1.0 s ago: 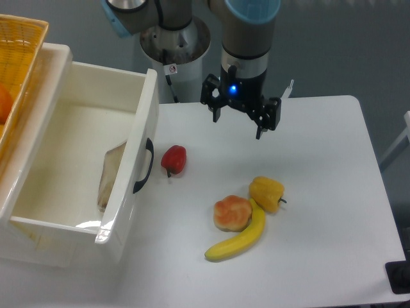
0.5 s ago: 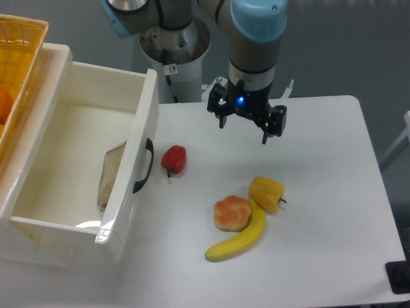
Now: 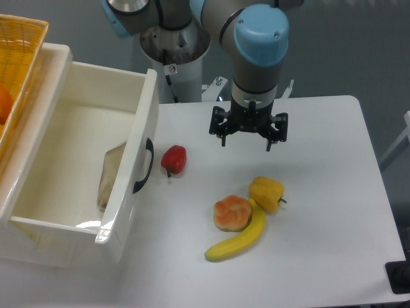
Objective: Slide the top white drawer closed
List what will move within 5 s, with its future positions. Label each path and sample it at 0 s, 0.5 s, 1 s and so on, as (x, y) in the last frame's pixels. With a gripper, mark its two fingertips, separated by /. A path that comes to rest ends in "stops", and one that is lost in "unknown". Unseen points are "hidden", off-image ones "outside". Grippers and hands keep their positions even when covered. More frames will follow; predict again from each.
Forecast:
white drawer with black handle: (88, 160) (88, 160) (88, 160) (88, 160) (88, 160) (85, 158) (77, 157) (65, 155) (49, 153) (34, 151) (22, 150)
slice of bread: (112, 176) (112, 176) (112, 176) (112, 176) (112, 176) (109, 174) (98, 173) (85, 171) (67, 168) (51, 166) hidden
gripper: (266, 148)/(225, 145) (252, 151)/(214, 150) (230, 173)/(193, 174) (208, 188)/(172, 183) (199, 192)/(163, 185) (193, 192)/(157, 184) (184, 192)/(148, 183) (173, 192)/(137, 182) (155, 192)/(119, 180) (139, 190)/(103, 177) (128, 188)/(91, 175)

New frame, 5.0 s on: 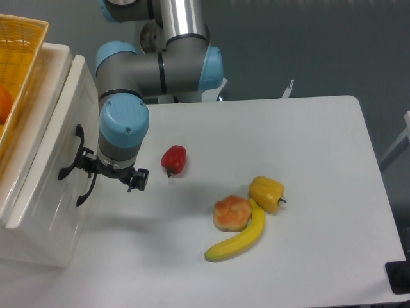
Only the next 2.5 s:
gripper: (128, 188)/(91, 175) (125, 187)/(88, 174) (144, 191)/(106, 180) (199, 187)/(159, 181) (244, 170)/(206, 162) (284, 142)/(244, 136)

